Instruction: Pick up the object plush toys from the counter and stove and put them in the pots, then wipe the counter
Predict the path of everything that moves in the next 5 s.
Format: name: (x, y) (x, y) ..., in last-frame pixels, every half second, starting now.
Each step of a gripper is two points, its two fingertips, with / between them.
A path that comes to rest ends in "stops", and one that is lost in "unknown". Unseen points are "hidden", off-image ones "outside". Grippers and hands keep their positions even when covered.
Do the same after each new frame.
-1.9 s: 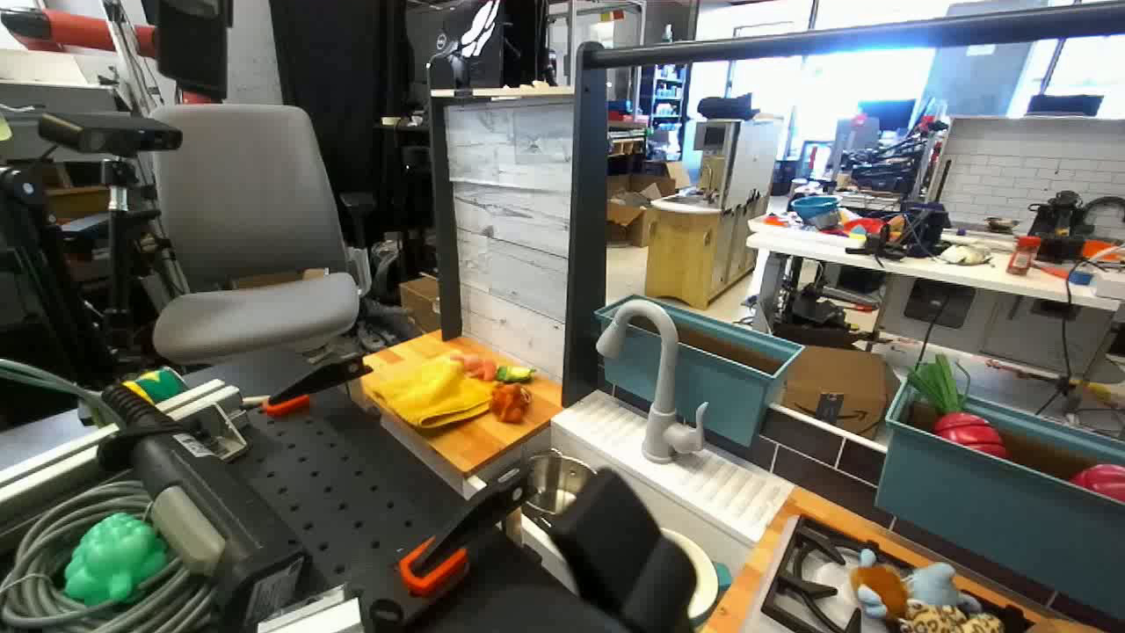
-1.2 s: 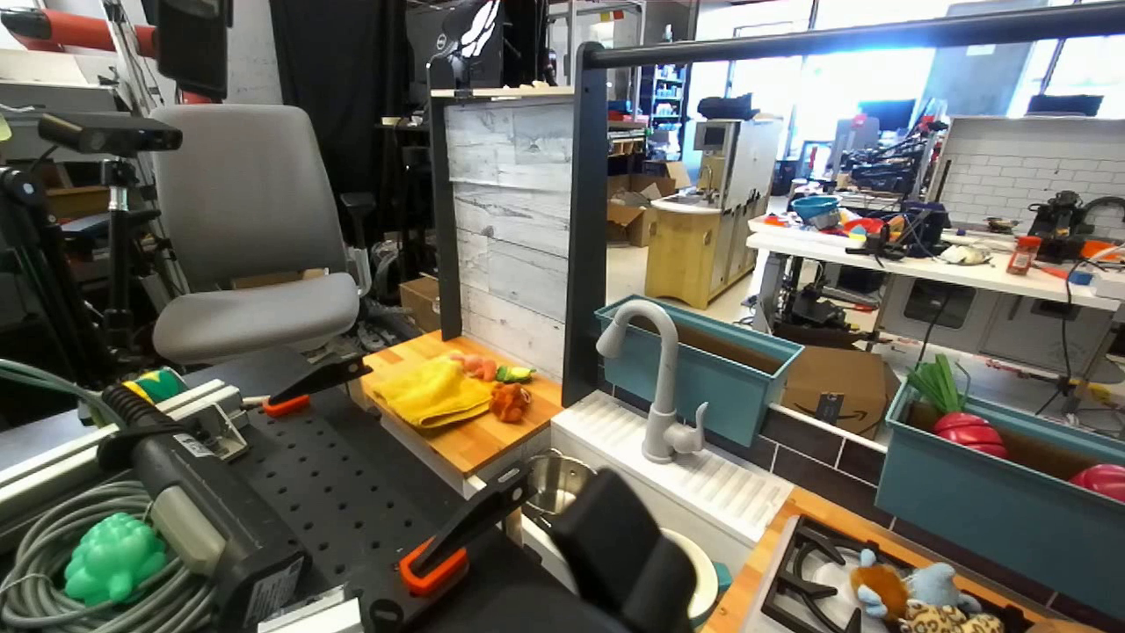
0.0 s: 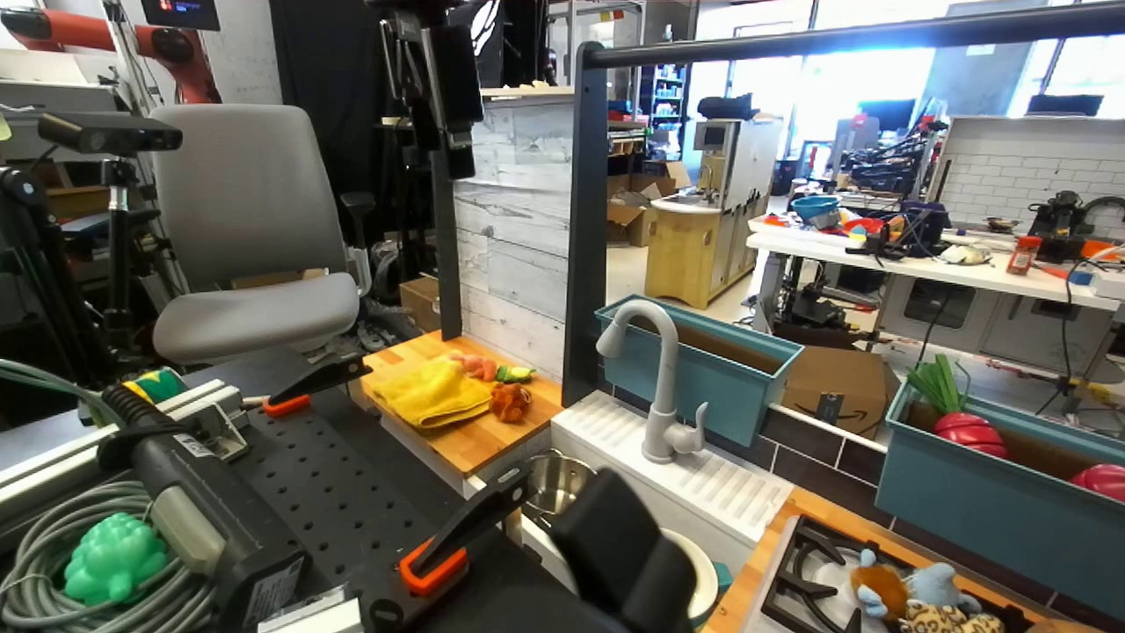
gripper: (459, 176)/(431, 151) (462, 183)/(426, 161) (484, 215)/(465, 181) (525, 323)/(512, 287) (493, 337)/(480, 303) (485, 353)/(464, 333) (479, 352)/(454, 332) (486, 312)/(461, 295) (490, 326)/(471, 312) (473, 352)/(459, 334) (472, 373)/(464, 359)

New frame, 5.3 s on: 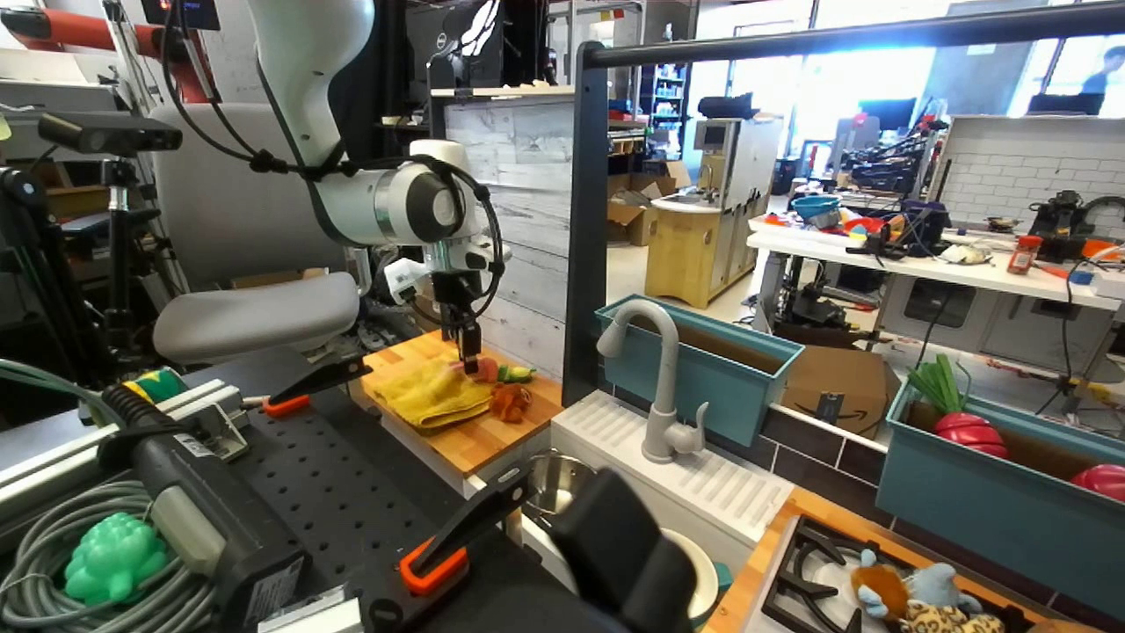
pink plush toy: (478, 368) (472, 361) (492, 390) (527, 437) (562, 483) (572, 490) stops
gripper: (472, 371)/(468, 363) (467, 366)/(466, 364) (474, 334)/(473, 332) (554, 359)/(554, 356) (550, 360)/(546, 341) (533, 332)/(523, 305) (522, 377)/(507, 353) (502, 382)/(481, 359) (506, 376)/(487, 356) (520, 379)/(495, 363) (526, 404)/(506, 394)

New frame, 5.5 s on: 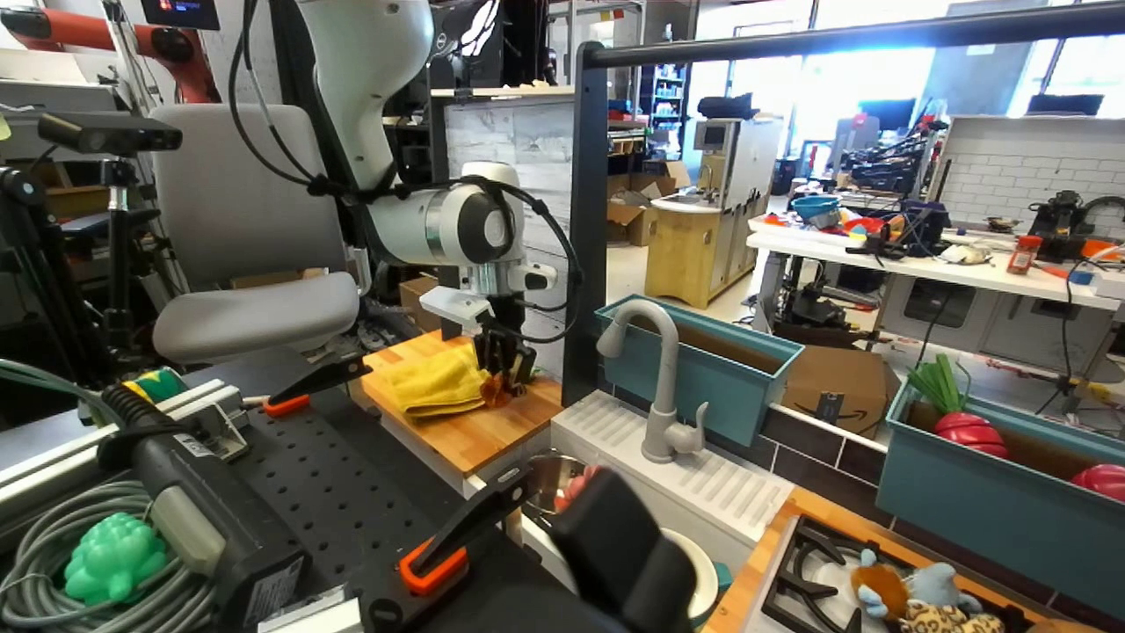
orange-brown plush toy: (497, 385) (504, 355) (546, 390) (539, 417) (546, 471) (550, 499) stops
green and yellow plush toy: (517, 375) (517, 375) (517, 375) (517, 375) (517, 375) (517, 375) (513, 373) (507, 370) (507, 366) (558, 388) (619, 438)
gripper: (510, 398)/(504, 395) (511, 358)/(511, 358) (576, 416)/(574, 414) (563, 419)/(542, 402) (548, 386)/(518, 365) (514, 343)/(491, 320) (527, 370)/(505, 349) (520, 381)/(507, 369) (512, 372)/(511, 371) (566, 392)/(565, 391) (665, 474)/(663, 472)

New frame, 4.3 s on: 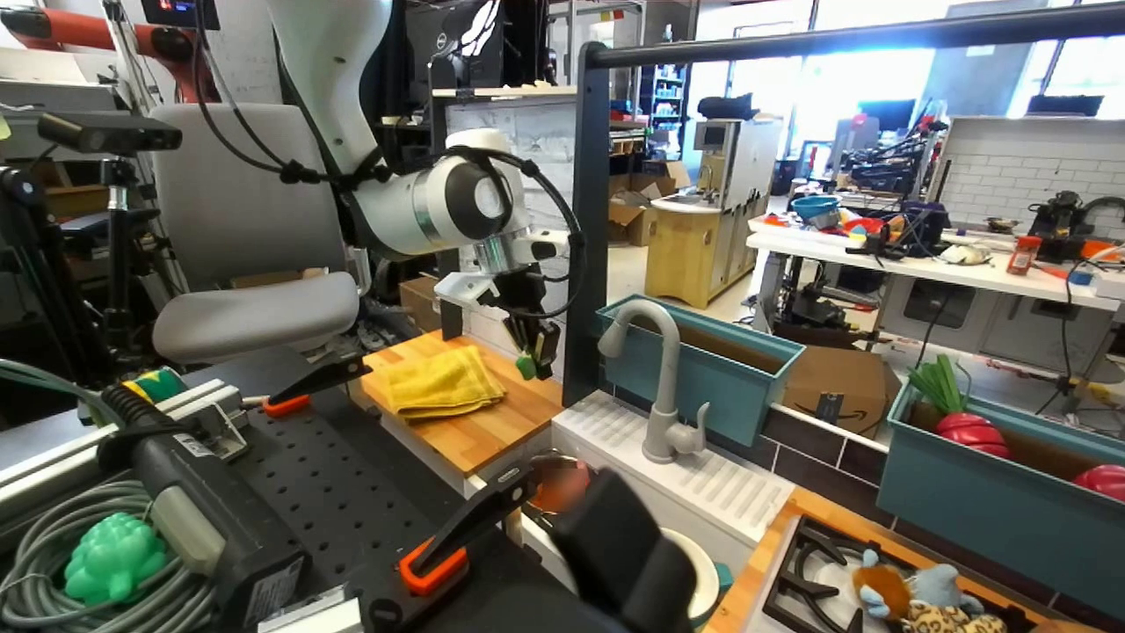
green and yellow plush toy: (531, 366) (613, 433) hidden hidden hidden hidden hidden hidden hidden hidden hidden
blue and brown plush toy: (907, 589) (907, 589) (907, 589) (907, 589) (907, 589) (907, 589) (907, 589) (907, 589) (901, 588) (875, 567) (775, 483)
gripper: (546, 376)/(544, 375) (633, 453)/(632, 452) (679, 477)/(665, 459) (655, 477)/(625, 454) (777, 456)/(696, 436) (767, 458)/(692, 437) (923, 502)/(828, 468) (961, 569)/(902, 533) (942, 585)/(916, 566) (902, 561)/(896, 557) (789, 455)/(783, 452)

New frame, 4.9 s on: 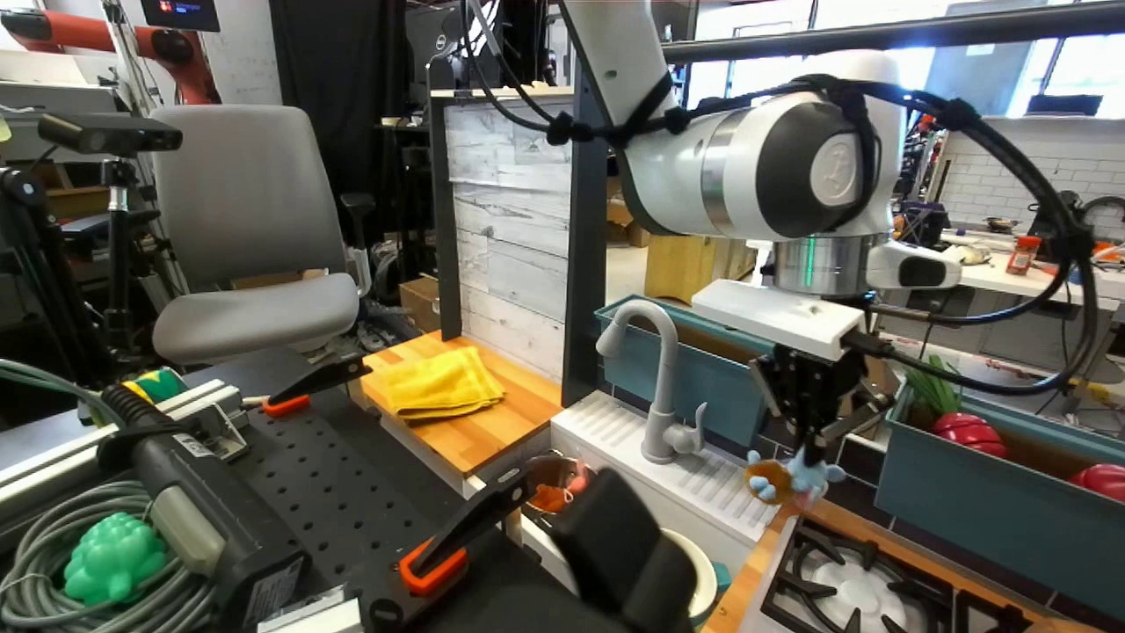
blue and brown plush toy: (791, 480) (674, 499) (668, 540) (677, 559) stops
toy stove top with black grates: (882, 608) (882, 608) (882, 608) (882, 608) (882, 608) (882, 608) (882, 605) (884, 606) (893, 613) (904, 622) (915, 629)
gripper: (813, 463)/(807, 460) (671, 461)/(660, 452) (696, 476)/(649, 439) (730, 472)/(660, 424) (891, 507)/(801, 442) outside/(884, 540) outside/(886, 593) (924, 631)/(888, 588) (933, 627)/(896, 586) outside/(946, 578) outside/(834, 550)

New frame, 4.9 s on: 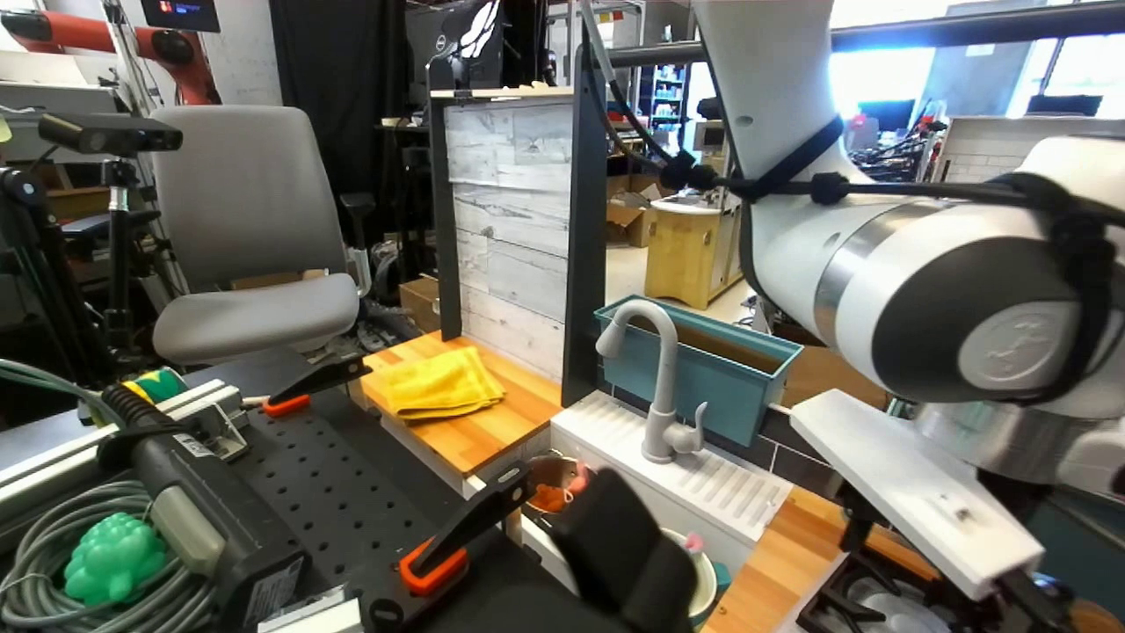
toy stove top with black grates: (914, 629) (917, 628) (919, 628) (919, 628) (926, 629) (926, 629) (912, 625) (896, 621) (884, 617) stops
gripper: outside/(861, 555) (839, 617)/(776, 534) outside/(877, 565) outside/(938, 613) outside outside (933, 618)/(920, 605) (759, 499)/(751, 490) (648, 481)/(634, 467) (672, 491)/(626, 449) (690, 486)/(618, 443)

